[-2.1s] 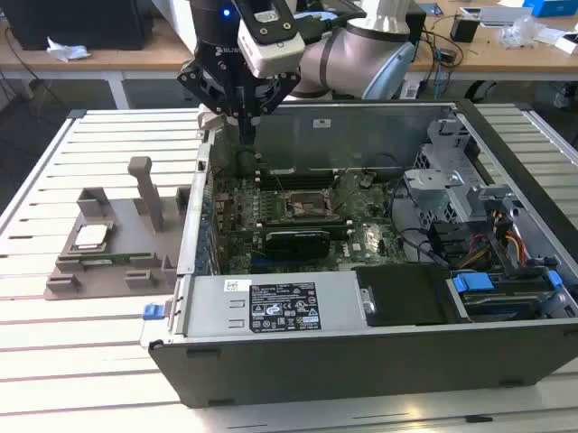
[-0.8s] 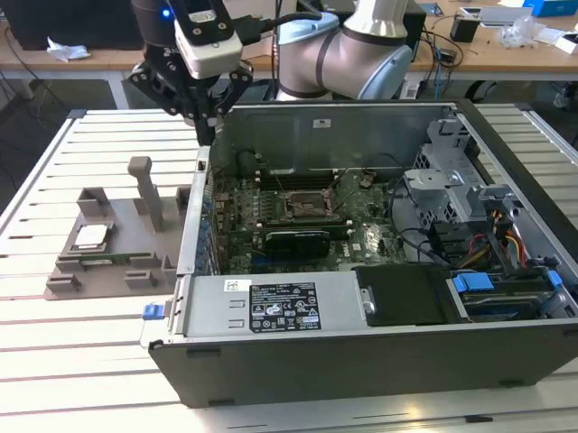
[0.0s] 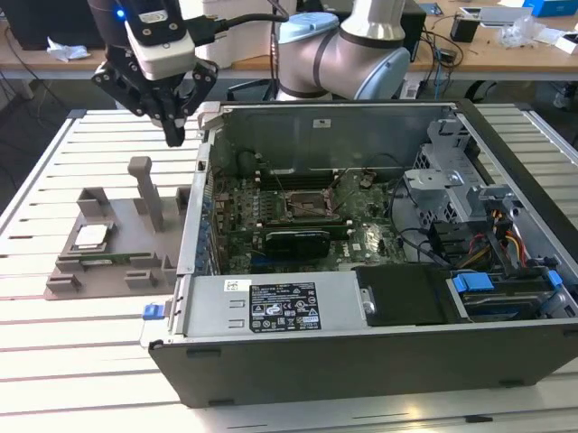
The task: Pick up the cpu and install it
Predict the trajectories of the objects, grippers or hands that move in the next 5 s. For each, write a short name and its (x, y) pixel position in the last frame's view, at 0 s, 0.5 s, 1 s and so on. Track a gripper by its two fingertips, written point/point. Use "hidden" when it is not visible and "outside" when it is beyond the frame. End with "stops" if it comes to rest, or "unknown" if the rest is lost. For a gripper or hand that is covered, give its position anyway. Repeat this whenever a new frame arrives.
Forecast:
black two-finger gripper: (172, 145)/(178, 145) (159, 146)/(165, 146) (142, 147)/(149, 146) (125, 147)/(131, 146) (107, 148)/(113, 147) (93, 148)/(99, 147) (80, 148)/(86, 148) (67, 149)/(74, 148) (53, 149)/(60, 148) (33, 150)/(40, 149) (23, 150)/(29, 150)

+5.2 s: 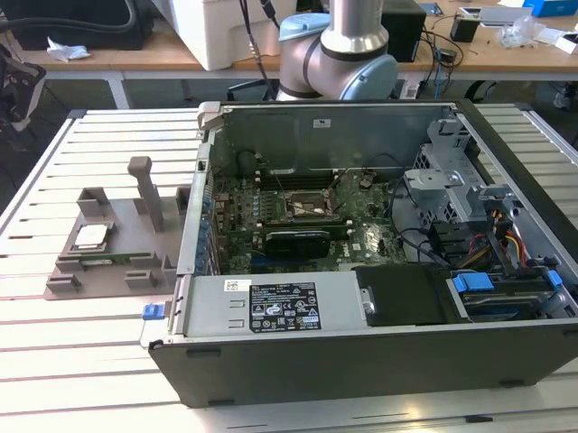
black two-finger gripper: (19, 151)/(25, 150) (16, 151)/(22, 150) (13, 151)/(19, 150) (10, 151)/(21, 150) (7, 151)/(26, 149) (4, 151)/(31, 149) (2, 151)/(37, 149) (0, 152)/(40, 150) (3, 158)/(44, 156) (5, 162)/(46, 159) (6, 164)/(48, 161)

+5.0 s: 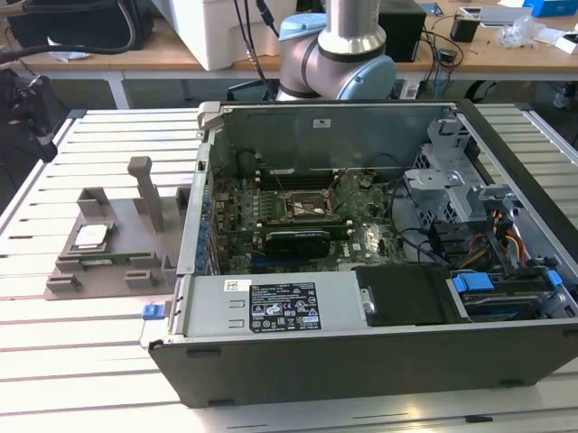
black two-finger gripper: (6, 164)/(48, 161) (12, 170)/(53, 167) (14, 172)/(55, 170) (17, 176)/(57, 173) (18, 179)/(58, 175) (19, 180)/(59, 177) (20, 181)/(60, 179) (21, 183)/(61, 180) (22, 184)/(62, 182) stops

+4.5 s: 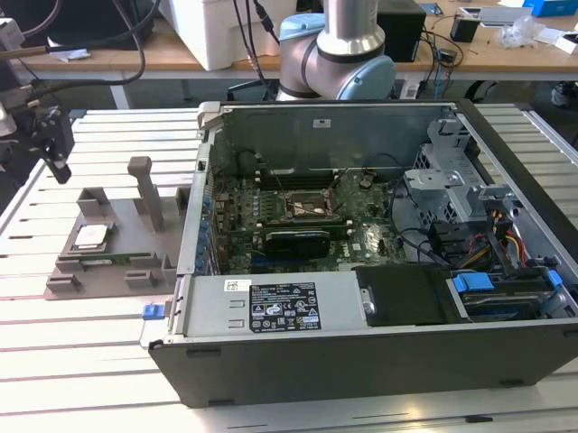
black two-finger gripper: (23, 186)/(62, 183) (23, 187)/(63, 184) (24, 188)/(64, 185) (25, 189)/(65, 186) (26, 190)/(66, 187) (28, 193)/(67, 190) (31, 196)/(70, 194) (34, 200)/(72, 198) (37, 203)/(75, 201) (39, 206)/(77, 204) (41, 208)/(79, 206)

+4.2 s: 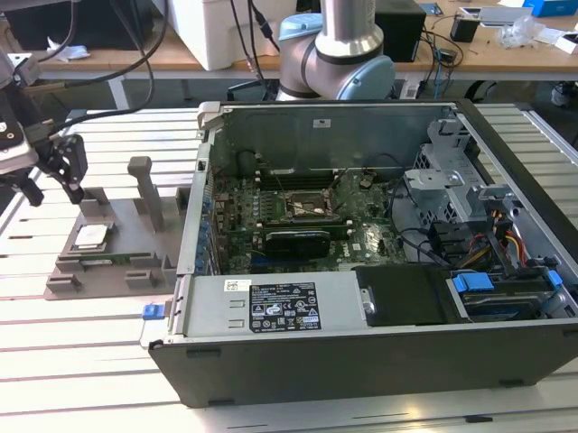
black two-finger gripper: (38, 205)/(76, 203) (40, 207)/(78, 205) (42, 209)/(79, 206) (44, 211)/(81, 208) (46, 213)/(83, 210) (47, 214)/(84, 211) (48, 216)/(85, 213) (49, 218)/(86, 215) (50, 219)/(87, 216) (54, 223)/(91, 220) (58, 226)/(95, 224)

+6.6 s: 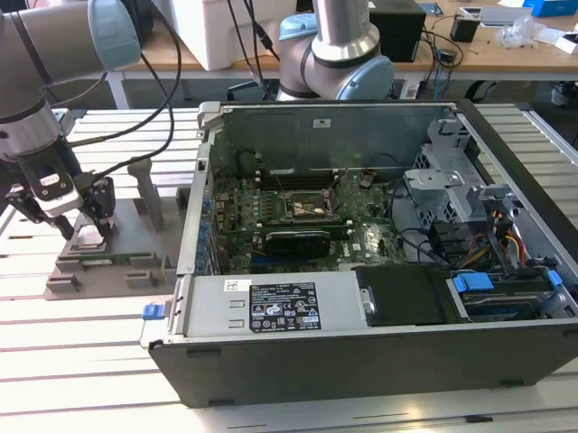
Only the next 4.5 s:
silver square CPU: (91, 236) (91, 236) (91, 236) (91, 236) (91, 236) (90, 235) (88, 231) (86, 227) (83, 223) (78, 216)
black two-finger gripper: (70, 239)/(105, 236) (73, 242)/(107, 240) (74, 244)/(107, 241) (75, 244)/(106, 242) (75, 244)/(106, 242) (74, 242)/(105, 240) (71, 238)/(103, 235) (69, 233)/(101, 231) (66, 229)/(99, 226) (61, 223)/(96, 220)

